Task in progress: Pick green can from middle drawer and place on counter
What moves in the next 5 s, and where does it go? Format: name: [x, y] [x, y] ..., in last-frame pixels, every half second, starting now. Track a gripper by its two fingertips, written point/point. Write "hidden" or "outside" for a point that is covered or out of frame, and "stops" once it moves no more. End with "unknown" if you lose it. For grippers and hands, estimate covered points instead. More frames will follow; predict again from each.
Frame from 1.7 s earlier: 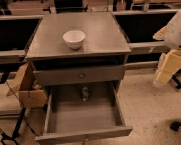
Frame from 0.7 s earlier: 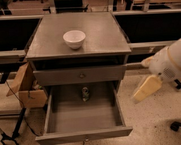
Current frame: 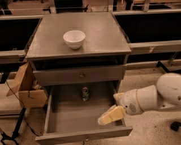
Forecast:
robot gripper with yellow fingers: [100, 122]/[114, 96] [95, 119]/[110, 95] [91, 115]/[107, 95] [88, 111]/[104, 95] [85, 107]/[100, 95] [85, 106]/[101, 94] [89, 103]/[102, 91] [92, 100]/[103, 88] [90, 99]/[103, 87] [86, 100]/[102, 88] [83, 101]/[100, 89]

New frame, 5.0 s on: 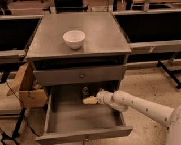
green can: [85, 94] [85, 94] [85, 94] [85, 94] [86, 95] [88, 96] [94, 98] [99, 102] [100, 98] [102, 82] [94, 45]
robot gripper with yellow fingers: [83, 101]/[100, 89] [81, 101]/[97, 88] [79, 101]/[95, 87] [77, 100]/[91, 87] [79, 97]/[89, 88] [83, 96]/[89, 90] [89, 98]/[95, 91] [94, 101]/[99, 94] [93, 98]/[100, 89] [93, 82]/[100, 73] [83, 46]/[92, 33]

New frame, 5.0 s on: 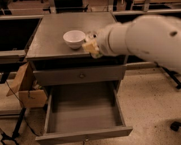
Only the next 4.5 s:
green can: [94, 45] [87, 24] [92, 14] [102, 10] [106, 14] [106, 19] [103, 24] [100, 28] stops
robot gripper with yellow fingers: [83, 46]/[92, 33] [75, 24]/[84, 12] [80, 12]/[89, 2] [92, 8]/[100, 0] [97, 11]/[105, 3] [98, 16]/[105, 9] [96, 21]/[102, 14] [94, 24]/[99, 18] [91, 26]/[99, 18] [88, 28]/[99, 18]

